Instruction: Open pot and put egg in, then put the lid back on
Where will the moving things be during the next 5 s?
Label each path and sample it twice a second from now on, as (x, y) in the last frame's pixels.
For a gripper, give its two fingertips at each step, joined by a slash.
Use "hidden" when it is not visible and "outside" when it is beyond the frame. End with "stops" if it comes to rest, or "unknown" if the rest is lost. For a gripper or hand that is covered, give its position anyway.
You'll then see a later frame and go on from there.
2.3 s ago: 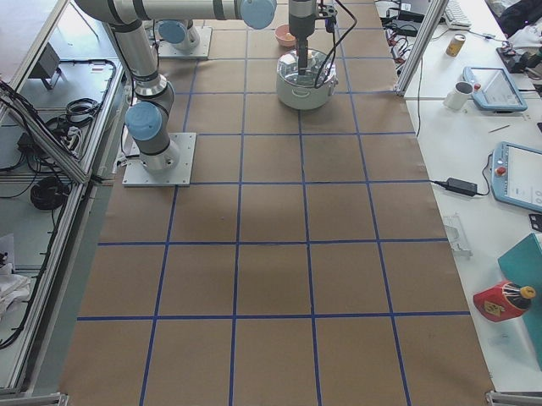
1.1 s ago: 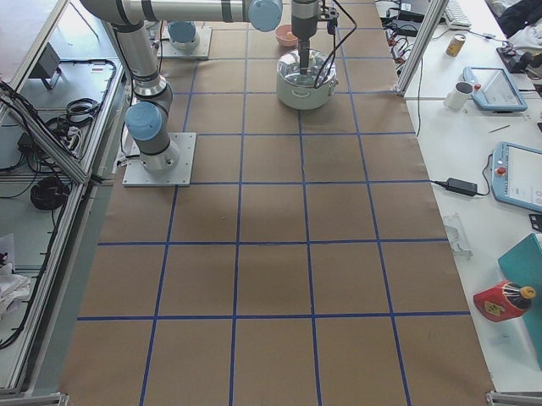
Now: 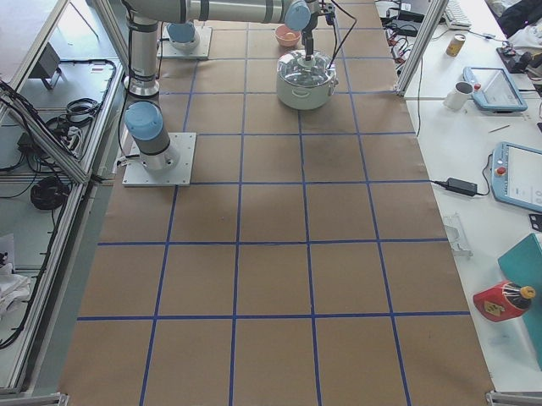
glass pot lid: (306, 67) (306, 67) (306, 67) (305, 66) (304, 64) (303, 62) (303, 68) (304, 78) (304, 84) stops
robot's left gripper: (292, 9)/(295, 19) (291, 18)/(293, 29) (289, 24)/(291, 35) (287, 28)/(288, 38) (285, 30)/(287, 40) (286, 30)/(288, 40) (288, 32)/(289, 41) (286, 35)/(288, 45) stops
robot's right gripper: (306, 46)/(309, 61) (307, 50)/(310, 64) (306, 53)/(309, 66) (307, 56)/(309, 64) (306, 48)/(307, 55) (304, 45)/(306, 53) (304, 52)/(307, 61) (304, 63)/(307, 73) (305, 71)/(308, 80) stops

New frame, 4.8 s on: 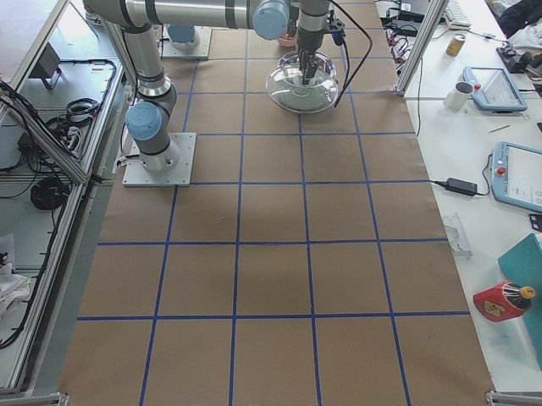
robot's left gripper: (288, 37)/(290, 43) (288, 36)/(289, 42) (289, 34)/(290, 40) (290, 25)/(291, 30) (297, 16)/(299, 21) (303, 30)/(305, 35) (306, 53)/(308, 58) (308, 63)/(310, 67) (308, 71)/(310, 76) (308, 74)/(310, 79) (307, 76)/(310, 81)

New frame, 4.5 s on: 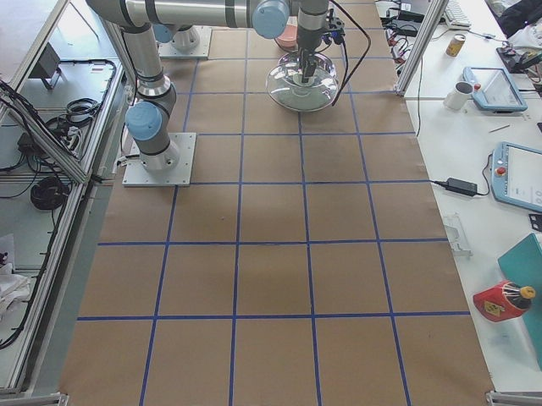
glass pot lid: (302, 85) (302, 85) (302, 85) (302, 82) (302, 79) (302, 79) (301, 73) (301, 67) (300, 58) stops
robot's left gripper: (308, 74)/(310, 79) (307, 76)/(310, 81) (306, 79)/(308, 84) (305, 73)/(310, 82) (311, 62)/(316, 70) (312, 36)/(317, 44) (302, 9)/(307, 18) outside/(294, 7) stops
robot's right gripper: (303, 73)/(306, 83) (303, 73)/(306, 83) (303, 72)/(305, 82) (303, 70)/(305, 79) (302, 67)/(305, 76) (302, 68)/(305, 77) (304, 66)/(306, 75) (303, 54)/(304, 62) (301, 45)/(302, 53) (302, 42)/(304, 50) (305, 48)/(307, 55)

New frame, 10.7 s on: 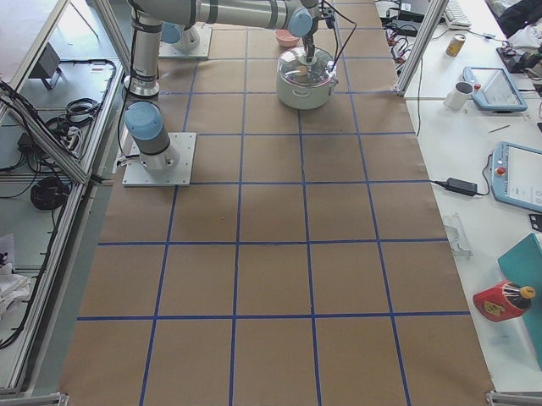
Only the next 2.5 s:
robot's right gripper: (307, 56)/(309, 63) (307, 56)/(309, 64) (306, 48)/(309, 62) (306, 46)/(310, 61) (297, 45)/(300, 61) (293, 46)/(295, 63)

